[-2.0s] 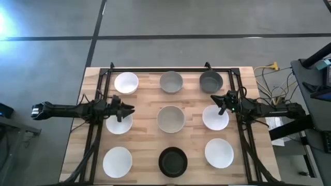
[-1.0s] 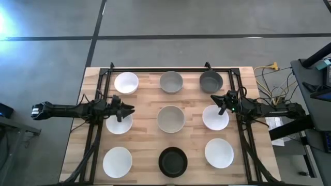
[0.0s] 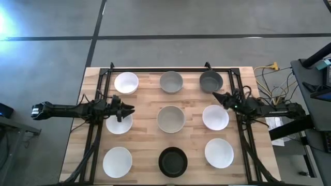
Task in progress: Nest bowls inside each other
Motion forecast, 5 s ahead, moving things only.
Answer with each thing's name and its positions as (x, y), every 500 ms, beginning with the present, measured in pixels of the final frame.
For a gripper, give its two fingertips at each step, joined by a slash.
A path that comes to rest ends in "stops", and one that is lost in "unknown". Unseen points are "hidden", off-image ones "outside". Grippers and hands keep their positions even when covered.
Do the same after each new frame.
robot's left gripper: (135, 108)/(136, 112) (135, 105)/(136, 110) (88, 73)/(82, 77) (86, 66)/(83, 68) (81, 65)/(77, 68) (115, 58)/(118, 62) (119, 50)/(124, 56) (122, 52)/(127, 58) stops
robot's right gripper: (213, 92)/(213, 92) (230, 80)/(230, 80) (244, 69)/(244, 69) (253, 53)/(253, 53) (215, 61)/(215, 61) (193, 74)/(194, 73) (202, 71)/(206, 67) (206, 86)/(210, 81) (202, 91)/(206, 87) (202, 94)/(205, 90) (203, 92)/(203, 92)

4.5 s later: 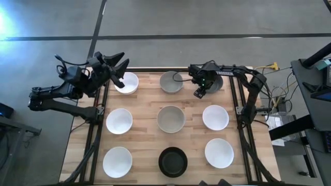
dark gray bowl: (211, 82) (211, 82) (206, 77) (192, 86) (174, 104) (168, 112) (170, 115) (170, 118) (170, 121) stops
robot's left gripper: (122, 52)/(126, 57) (123, 52)/(127, 58) (124, 53)/(129, 58) (124, 52)/(129, 59) (112, 50)/(116, 55) (106, 51)/(110, 57) (106, 54)/(110, 60) stops
robot's right gripper: (202, 94)/(205, 90) (203, 92)/(203, 92) (202, 84)/(202, 84) (193, 92)/(193, 92) (178, 120)/(178, 119) (174, 124)/(174, 124) (174, 126)/(174, 126) (175, 131)/(175, 131) (175, 133)/(175, 132) (172, 136)/(171, 132) (166, 132)/(166, 131)

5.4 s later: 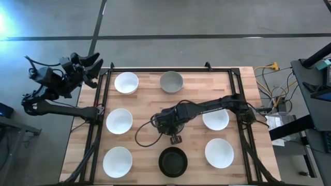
robot's left gripper: (106, 55)/(110, 61) (106, 55)/(110, 61) (105, 55)/(109, 61) (105, 55)/(108, 61) (103, 55)/(107, 60) (112, 59)/(116, 64) (122, 59)/(128, 63) (132, 52)/(137, 54) (135, 65)/(140, 67) (133, 78)/(139, 80) (135, 87)/(141, 90)
robot's right gripper: (167, 132)/(167, 132) (169, 133)/(169, 133) (169, 134)/(169, 134) (169, 135)/(169, 135) (166, 128)/(166, 128) (179, 94)/(179, 94) (196, 88)/(196, 88) (199, 84)/(199, 84) stops

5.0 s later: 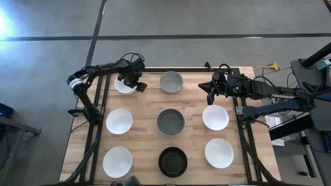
white bowl: (126, 83) (126, 84) (125, 84) (131, 85) (145, 96) (157, 106) (165, 110) (174, 114) (173, 119) (172, 121) (171, 123)
robot's left gripper: (135, 87)/(141, 90) (134, 91)/(137, 93) (135, 92)/(135, 92) (138, 91)/(138, 91) (144, 107)/(144, 107) (153, 118)/(153, 118) (166, 125)/(166, 125) (163, 120)/(163, 120) (162, 125)/(162, 125) (162, 127)/(162, 127) (163, 128)/(160, 129)

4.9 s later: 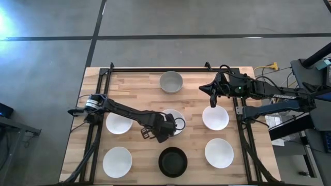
robot's left gripper: (162, 128)/(161, 129) (165, 125)/(159, 129) (159, 129)/(159, 129) (158, 127)/(158, 127) (159, 126)/(159, 126) (160, 126)/(160, 126) (163, 132)/(163, 132) (167, 135)/(167, 135) stops

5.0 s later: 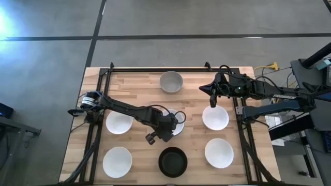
light gray bowl: (171, 82) (171, 82) (171, 82) (171, 82) (171, 82) (172, 82) (175, 80) (175, 83) (174, 91) (172, 106) (170, 121)
robot's left gripper: (168, 136)/(168, 136) (163, 110)/(163, 110) (148, 96)/(148, 96) (137, 84)/(137, 84) (137, 83)/(137, 83) (138, 83)/(138, 83) (137, 83)/(137, 83) (135, 81)/(135, 81) (134, 81)/(134, 81) (129, 79)/(129, 79) (129, 81)/(129, 81)
robot's right gripper: (199, 88)/(199, 88) (203, 95)/(203, 95) (185, 89)/(185, 88) (173, 91)/(173, 87) (177, 89)/(177, 84) (177, 93)/(177, 89) (179, 91)/(179, 90) (176, 89)/(176, 89) (174, 111)/(174, 111) (172, 131)/(172, 130) (173, 134)/(173, 134)

